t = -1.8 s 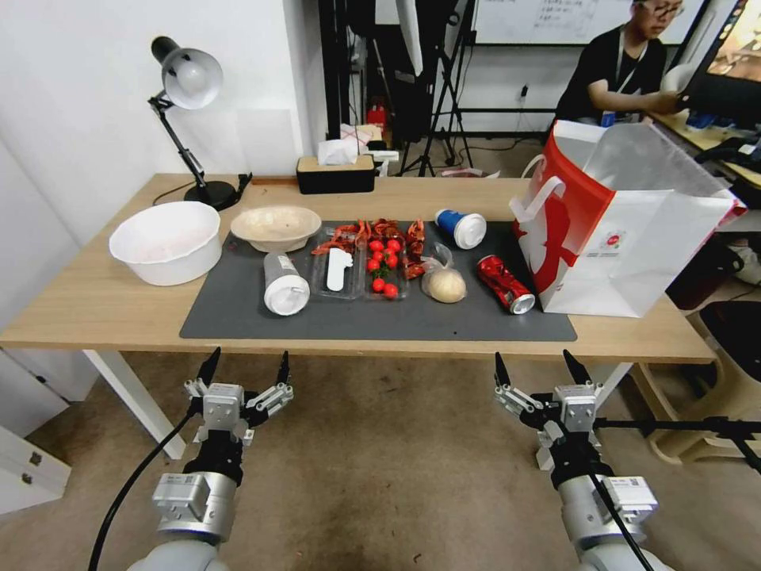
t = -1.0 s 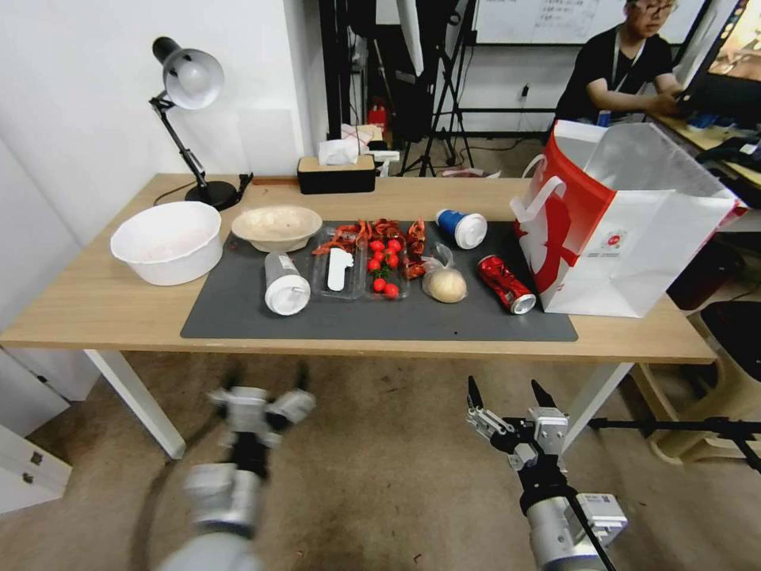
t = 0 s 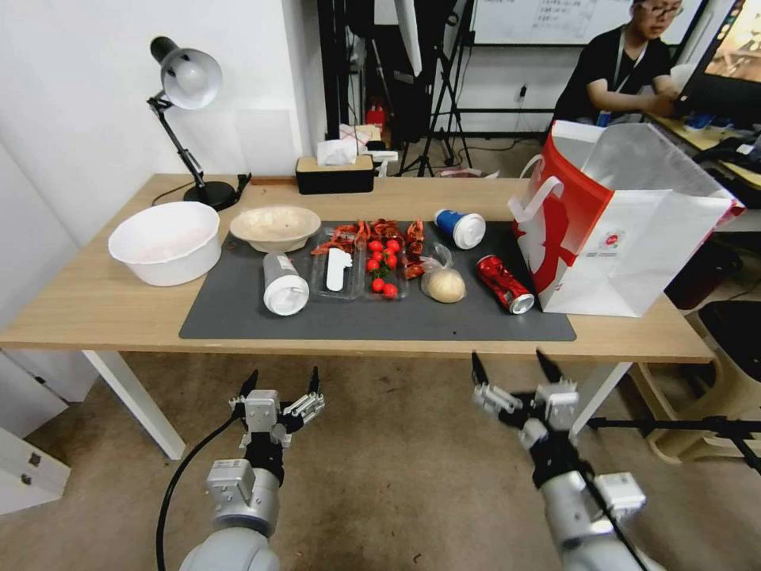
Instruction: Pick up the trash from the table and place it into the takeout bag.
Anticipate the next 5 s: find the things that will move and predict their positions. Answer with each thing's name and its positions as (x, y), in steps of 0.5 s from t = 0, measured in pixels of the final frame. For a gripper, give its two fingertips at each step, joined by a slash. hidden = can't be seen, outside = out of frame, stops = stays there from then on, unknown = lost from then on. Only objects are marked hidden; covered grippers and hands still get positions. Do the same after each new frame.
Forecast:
crushed red soda can: (505, 284) (505, 284) (505, 284) (505, 284) (505, 284) (505, 284) (504, 284) (506, 256) (567, 157) (642, 108) (628, 164)
robot's right gripper: (536, 377)/(474, 373) (534, 344)/(473, 348) (542, 291)/(491, 301) (551, 283)/(501, 291) (550, 293)/(503, 299) (540, 295)/(495, 301) (522, 295)/(490, 298) (517, 297)/(494, 299) (539, 214)/(511, 219) (697, 111)/(660, 104) (697, 144)/(632, 133)

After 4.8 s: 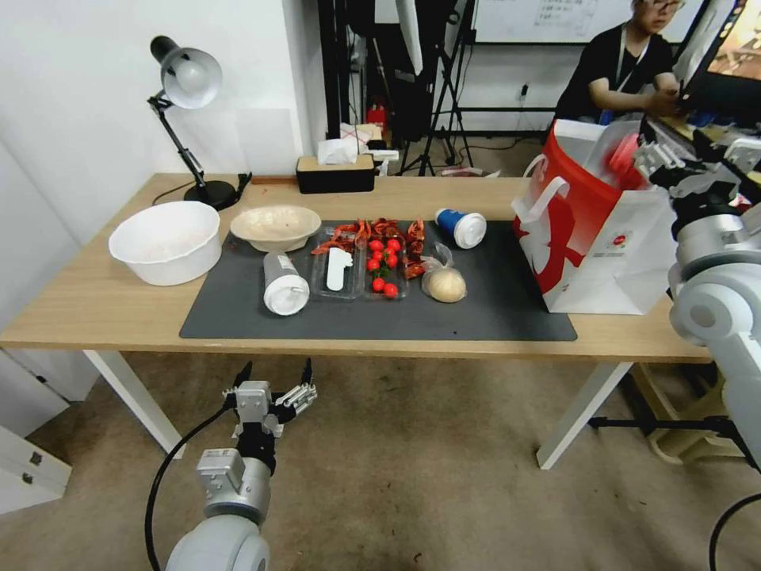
robot's right gripper: (700, 136)/(644, 126) (688, 136)/(621, 127) (599, 189)/(541, 191) (574, 304)/(516, 304) (570, 354)/(513, 351) (562, 360)/(506, 359) (535, 308)/(485, 312) (495, 269)/(454, 278) (470, 272)/(431, 282) (467, 279)/(432, 289) (456, 284)/(444, 287)

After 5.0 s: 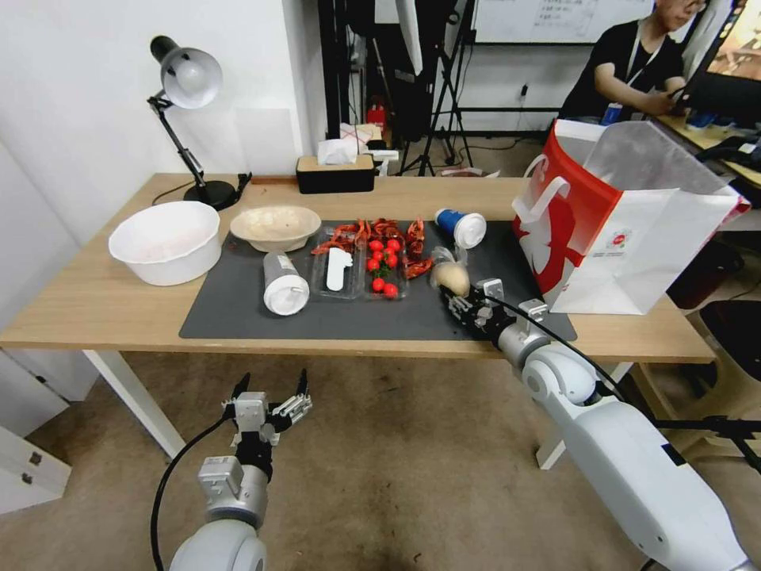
bun in clear plastic bag: (449, 275) (481, 235) (550, 182) (634, 133) (623, 136) hidden hidden hidden hidden hidden hidden
robot's right gripper: (456, 284)/(444, 287) (470, 259)/(467, 260) (528, 187)/(525, 188) (620, 149)/(617, 149) (623, 154)/(605, 148) (637, 160)/(589, 148) (652, 136)/(589, 126) (581, 178)/(522, 182) (564, 262)/(506, 267) (548, 342)/(493, 344) (542, 363)/(488, 364)

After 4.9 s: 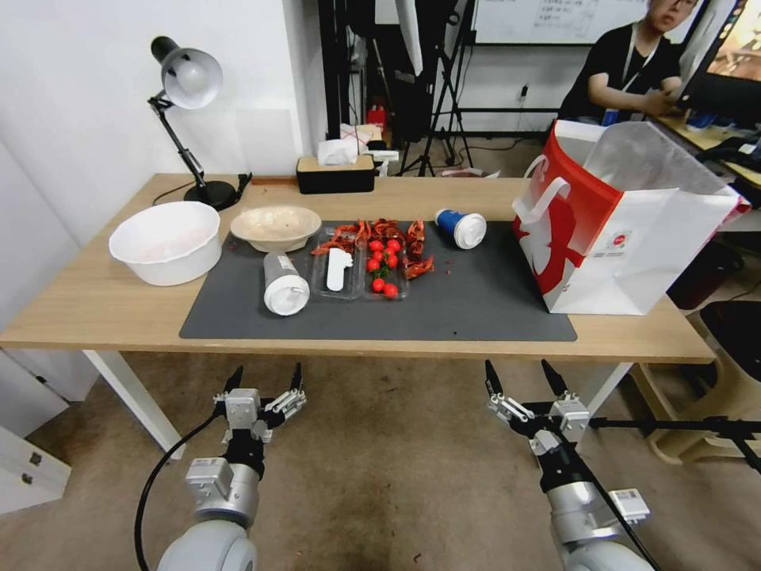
robot's right gripper: (542, 361)/(488, 362) (540, 365)/(486, 366) (536, 360)/(482, 360) (527, 298)/(475, 299) (507, 259)/(459, 261) (501, 237)/(454, 239) (504, 229)/(459, 231) (502, 229)/(458, 232) (497, 226)/(455, 230) (498, 218)/(457, 225) (497, 213)/(457, 221)

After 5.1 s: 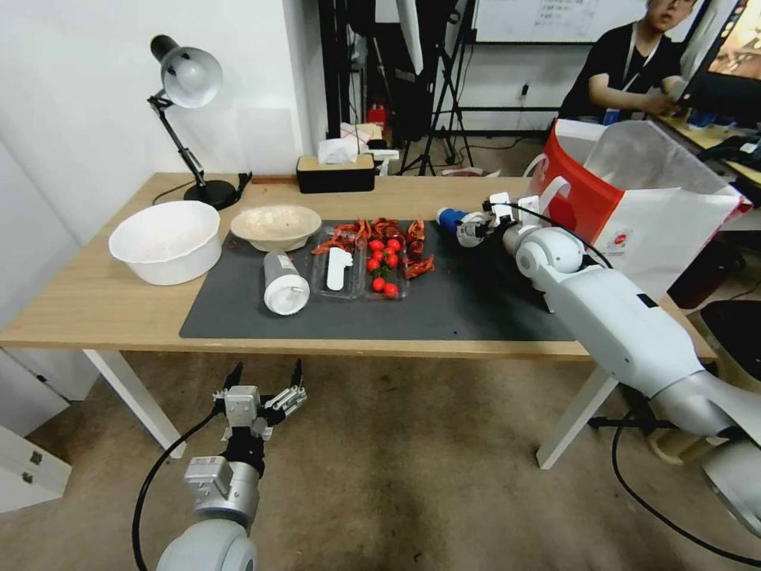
blue paper cup with white lid: (461, 226) (463, 224) (465, 221) (465, 220) (469, 216) (485, 217) (495, 230) (516, 210) (617, 102) (664, 93) hidden
robot's right gripper: (495, 212)/(455, 220) (496, 213)/(458, 222) (494, 217)/(458, 225) (484, 217)/(455, 223) (485, 216)/(460, 222) (502, 200)/(474, 205) (524, 229)/(493, 232) (523, 236)/(488, 241) (672, 99)/(621, 94) (711, 110)/(643, 99) (699, 118)/(630, 108)

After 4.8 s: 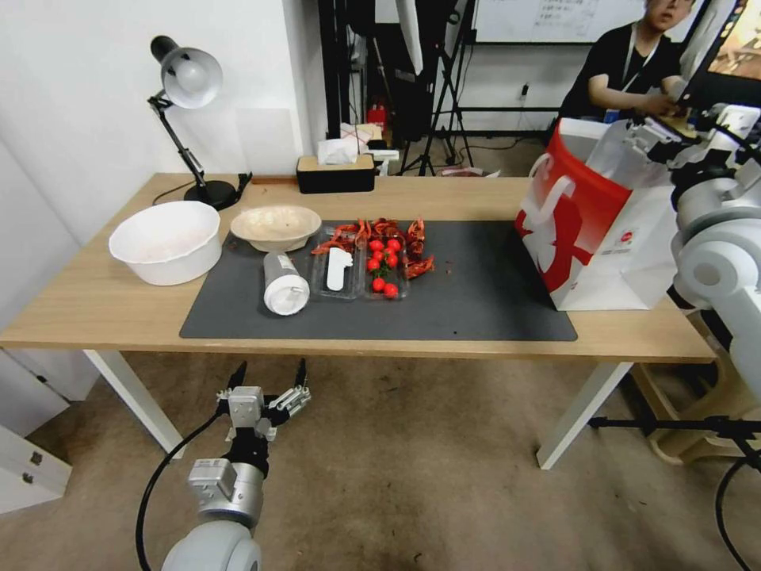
robot's left gripper: (248, 364)/(303, 361) (245, 362)/(301, 358) (244, 361)/(300, 358) (243, 361)/(299, 357) (246, 360)/(301, 357) (245, 357)/(300, 354) (234, 326)/(289, 321) (225, 288)/(275, 276) (243, 285)/(290, 270) (256, 284)/(302, 269) (258, 290)/(304, 279)
robot's right gripper: (710, 116)/(639, 105) (668, 132)/(603, 123) (636, 162)/(574, 156) (618, 205)/(557, 200) (600, 309)/(544, 303) (569, 365)/(515, 362) (567, 367)/(513, 365) (556, 363)/(503, 362) stops

